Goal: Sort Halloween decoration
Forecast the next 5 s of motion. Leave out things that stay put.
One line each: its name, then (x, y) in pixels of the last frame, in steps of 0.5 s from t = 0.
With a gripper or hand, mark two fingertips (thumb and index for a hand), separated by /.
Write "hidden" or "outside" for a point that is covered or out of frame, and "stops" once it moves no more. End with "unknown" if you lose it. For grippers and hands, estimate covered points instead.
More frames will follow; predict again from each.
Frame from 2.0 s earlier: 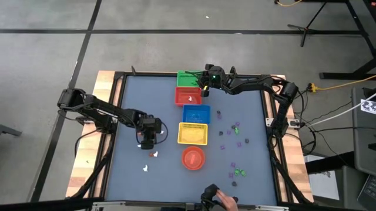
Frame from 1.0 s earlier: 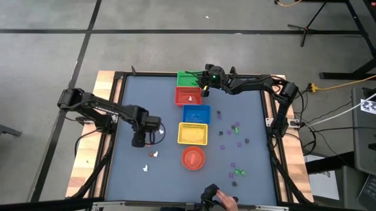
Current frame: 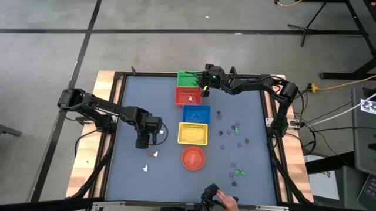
human hand: (219, 201)/(217, 191) (220, 202)/(218, 192) (220, 202)/(218, 192) (220, 202)/(218, 192) (220, 202)/(218, 192) (220, 202)/(218, 192) (220, 202)/(218, 192) (220, 202)/(219, 192) (226, 205)/(226, 196) (229, 208)/(232, 201) outside
robot's left gripper: (149, 134)/(148, 138) (147, 133)/(146, 138) (144, 134)/(143, 139) (144, 134)/(144, 139) (145, 134)/(145, 139) (145, 135)/(145, 138) (146, 134)/(146, 137) (153, 129)/(153, 132) (172, 128)/(172, 131) (189, 131)/(189, 134) (190, 127)/(189, 133)
robot's right gripper: (196, 81)/(197, 75) (197, 82)/(198, 77) (197, 83)/(198, 77) (197, 83)/(198, 77) (197, 83)/(198, 77) (197, 83)/(198, 77) (197, 83)/(198, 77) (198, 82)/(198, 77) (200, 72)/(202, 66) (205, 76)/(207, 70) (202, 84)/(203, 78)

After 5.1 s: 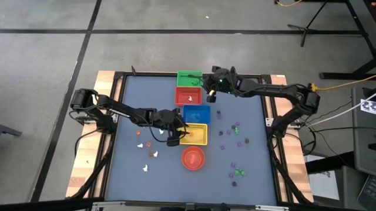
robot's left gripper: (190, 127)/(189, 133) (189, 116)/(189, 122) (182, 103)/(183, 108) stops
robot's right gripper: (202, 85)/(203, 79) (212, 88)/(214, 81) (217, 104)/(218, 97) (217, 109)/(217, 104) (217, 112)/(218, 107) stops

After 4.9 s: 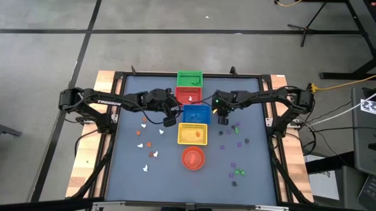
small black decoration: hidden hidden (201, 114) (200, 117) (198, 120) stops
robot's left gripper: (183, 105)/(184, 111) (183, 105)/(184, 111) (183, 105)/(184, 111) (183, 105)/(184, 111) (183, 105)/(184, 111) (175, 116)/(175, 122) (167, 126)/(166, 131) (164, 130)/(162, 136) stops
robot's right gripper: (218, 113)/(218, 110) (212, 107)/(212, 104) (201, 115)/(201, 113) (200, 118)/(200, 114) stops

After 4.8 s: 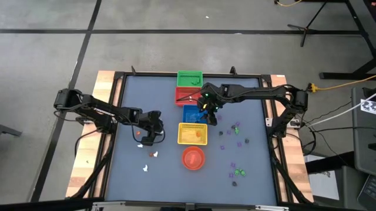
white toy ghost: (162, 132) (162, 132) (162, 132) (162, 132) (162, 132) (162, 132) hidden hidden (179, 106) (182, 95) (182, 93)
robot's left gripper: (164, 129)/(162, 135) (164, 131)/(162, 136) (164, 131)/(163, 136) (164, 132)/(163, 135) (164, 132)/(163, 135) (165, 132)/(164, 134) (166, 131)/(166, 133) (172, 124)/(172, 126) (184, 102)/(184, 103) (184, 93)/(184, 95) (183, 92)/(184, 93)
robot's right gripper: (200, 119)/(200, 113) (200, 119)/(200, 113) (200, 119)/(200, 113) (200, 119)/(200, 113) (200, 119)/(200, 113) (200, 119)/(200, 113) (200, 119)/(200, 113) (206, 116)/(205, 109) (213, 111)/(212, 103) (213, 101)/(214, 94) (211, 100)/(213, 93)

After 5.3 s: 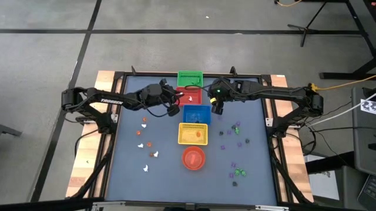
white toy ghost: (182, 93) (182, 97) (184, 102) stops
robot's right gripper: (211, 100)/(213, 93) (211, 100)/(213, 93) (216, 107)/(218, 100) (231, 125)/(234, 118) (240, 132)/(245, 127) (235, 133)/(240, 128) (234, 134)/(239, 129) (235, 133)/(237, 131) (236, 133)/(237, 132) (232, 130)/(233, 129) (211, 100)/(212, 99)

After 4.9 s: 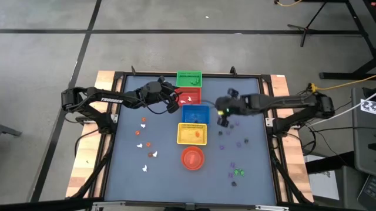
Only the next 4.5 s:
human hand: outside outside (216, 206)/(215, 198) (214, 204)/(213, 196) (215, 204)/(214, 196) (217, 205)/(217, 196) (219, 207)/(220, 199) (222, 210)/(223, 206) outside outside
robot's left gripper: (180, 88)/(183, 92) (180, 88)/(183, 92) (180, 88)/(183, 92) (180, 88)/(183, 92) (180, 88)/(183, 92) (180, 88)/(183, 92) (170, 92)/(172, 95) (149, 106)/(152, 109) (144, 110)/(147, 112) (146, 123)/(149, 125)
robot's right gripper: (217, 107)/(217, 105) (198, 80)/(198, 79) (193, 76)/(194, 74) (192, 77)/(193, 76) (192, 77)/(193, 75) (193, 77)/(195, 72) (198, 75)/(201, 70) (198, 79)/(200, 74) (196, 83)/(198, 78) (196, 83)/(198, 78)

